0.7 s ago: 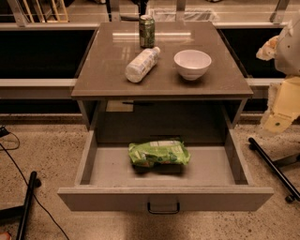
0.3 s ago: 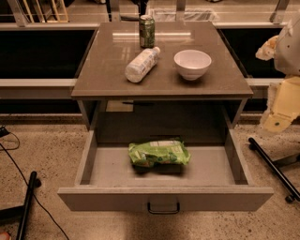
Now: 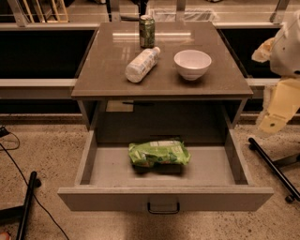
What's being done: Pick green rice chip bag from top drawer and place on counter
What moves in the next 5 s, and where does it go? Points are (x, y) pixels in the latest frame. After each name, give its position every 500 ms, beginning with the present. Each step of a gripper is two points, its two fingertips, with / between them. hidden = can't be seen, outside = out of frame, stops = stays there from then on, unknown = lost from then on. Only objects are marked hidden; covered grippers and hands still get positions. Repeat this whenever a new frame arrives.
green rice chip bag: (159, 154) (159, 154) (159, 154) (159, 154) (159, 154) (159, 154) (153, 156) (144, 152) (144, 127) (156, 99) (175, 87)
robot gripper with yellow fingers: (260, 134)/(253, 58) (194, 168)/(191, 106) (174, 180)/(172, 122) (168, 176)/(169, 129) (162, 175)/(164, 135) (157, 177)/(160, 140) (152, 170)/(153, 145) (147, 155)/(147, 142) (151, 129)/(151, 116) (167, 99)/(167, 84) (183, 87)/(183, 72)

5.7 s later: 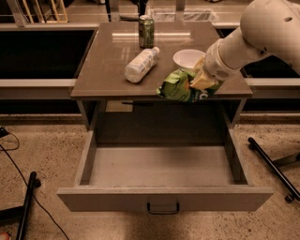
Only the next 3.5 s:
green rice chip bag: (189, 85) (196, 74) (201, 46) (194, 20) (194, 19) (193, 34) (194, 37) (197, 43)
robot gripper with yellow fingers: (191, 85)/(193, 71) (198, 73)/(200, 60) (203, 45)/(205, 31) (198, 18)/(199, 8) (197, 20)/(198, 8) (193, 34)/(195, 21) (192, 34)/(195, 20) (194, 45)/(201, 21)

